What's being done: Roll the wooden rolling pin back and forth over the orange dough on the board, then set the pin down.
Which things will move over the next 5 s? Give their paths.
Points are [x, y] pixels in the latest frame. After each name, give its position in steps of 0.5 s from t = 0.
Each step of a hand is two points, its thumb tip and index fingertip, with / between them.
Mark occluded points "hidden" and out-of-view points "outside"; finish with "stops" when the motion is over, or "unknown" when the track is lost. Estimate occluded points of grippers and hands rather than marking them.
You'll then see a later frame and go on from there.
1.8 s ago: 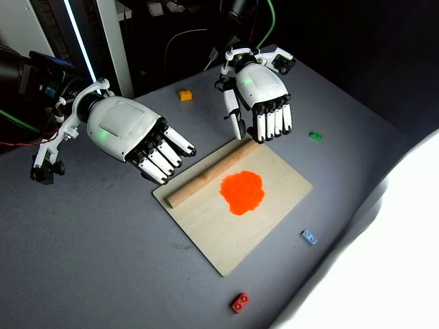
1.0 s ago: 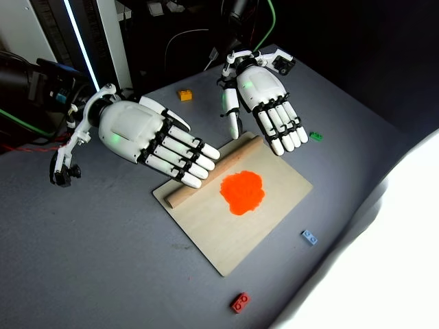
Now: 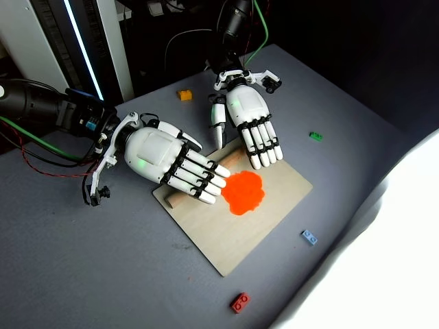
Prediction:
wooden rolling pin: [215, 171] [215, 171] [215, 172] [216, 173] [219, 175] [221, 178] [223, 180] [225, 182] [227, 183] [229, 185] [231, 187]
left robot hand: [202, 149]/[229, 175] [202, 158]/[228, 184] [205, 161]/[233, 187] [209, 164]/[237, 191] [214, 168]/[241, 195] [218, 172]/[246, 199] [221, 173]/[248, 202] [223, 175]/[251, 204] [225, 176]/[253, 206] [226, 178]/[253, 208] [225, 181]/[253, 211]
right robot hand: [220, 149]/[257, 169] [222, 152]/[259, 173] [221, 155]/[259, 175] [220, 157]/[259, 177] [222, 161]/[261, 182] [223, 164]/[264, 185] [226, 168]/[267, 188] [228, 171]/[270, 191] [230, 172]/[273, 192] [233, 174]/[277, 194] [235, 177]/[281, 196]

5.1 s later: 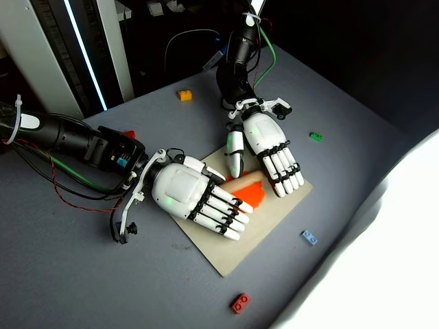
wooden rolling pin: [232, 187] [234, 191] [235, 196] [238, 198] [241, 202] [244, 204] [248, 211] [250, 215] stops
left robot hand: [225, 182]/[252, 211] [230, 184]/[259, 215] [234, 189]/[261, 222] [233, 193]/[261, 226] [236, 197]/[264, 230] [239, 199]/[266, 234] [239, 202]/[266, 236] [242, 212]/[268, 250] [243, 216]/[270, 255] [244, 216]/[266, 254] [243, 210]/[265, 247]
right robot hand: [236, 178]/[282, 197] [239, 178]/[283, 197] [241, 180]/[285, 199] [243, 183]/[287, 202] [248, 186]/[293, 205] [250, 188]/[295, 207] [252, 193]/[297, 210] [252, 194]/[298, 213] [252, 195]/[298, 214] [254, 194]/[296, 214] [249, 191]/[290, 212]

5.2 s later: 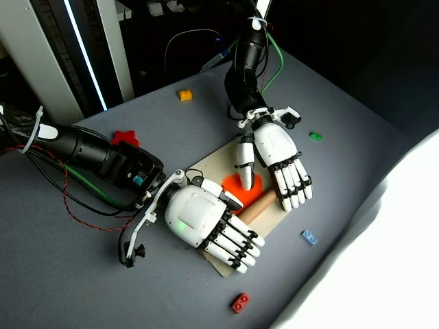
wooden rolling pin: [248, 216] [244, 212] [241, 210] [237, 206] [232, 200] [228, 195] [224, 191] [221, 187] [217, 183] [215, 180] [214, 179]
left robot hand: [242, 208]/[264, 244] [237, 200]/[259, 236] [234, 198]/[254, 233] [230, 192]/[250, 228] [227, 184]/[246, 219] [224, 178]/[243, 212] [220, 174]/[240, 207] [218, 171]/[237, 204] [215, 166]/[233, 199] [212, 164]/[230, 196] [211, 164]/[228, 196]
right robot hand: [247, 191]/[287, 211] [243, 184]/[283, 204] [240, 180]/[281, 201] [238, 175]/[277, 196] [237, 168]/[274, 190] [234, 164]/[270, 186] [231, 160]/[267, 184] [232, 157]/[266, 180] [232, 154]/[267, 176] [229, 151]/[264, 173] [225, 149]/[259, 171]

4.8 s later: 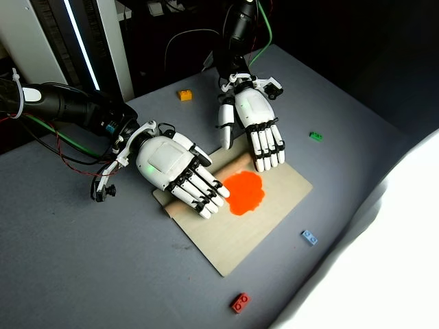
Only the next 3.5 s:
left robot hand: [211, 164]/[228, 196] [211, 164]/[228, 196] [211, 164]/[228, 196] [214, 163]/[232, 195] [219, 161]/[240, 193] [226, 165]/[250, 199] [223, 164]/[252, 202] [220, 162]/[237, 197]
right robot hand: [226, 149]/[260, 171] [224, 147]/[257, 169] [223, 147]/[257, 169] [224, 148]/[258, 170] [228, 148]/[264, 173] [238, 146]/[279, 174] [250, 135]/[291, 165] [250, 128]/[284, 154]

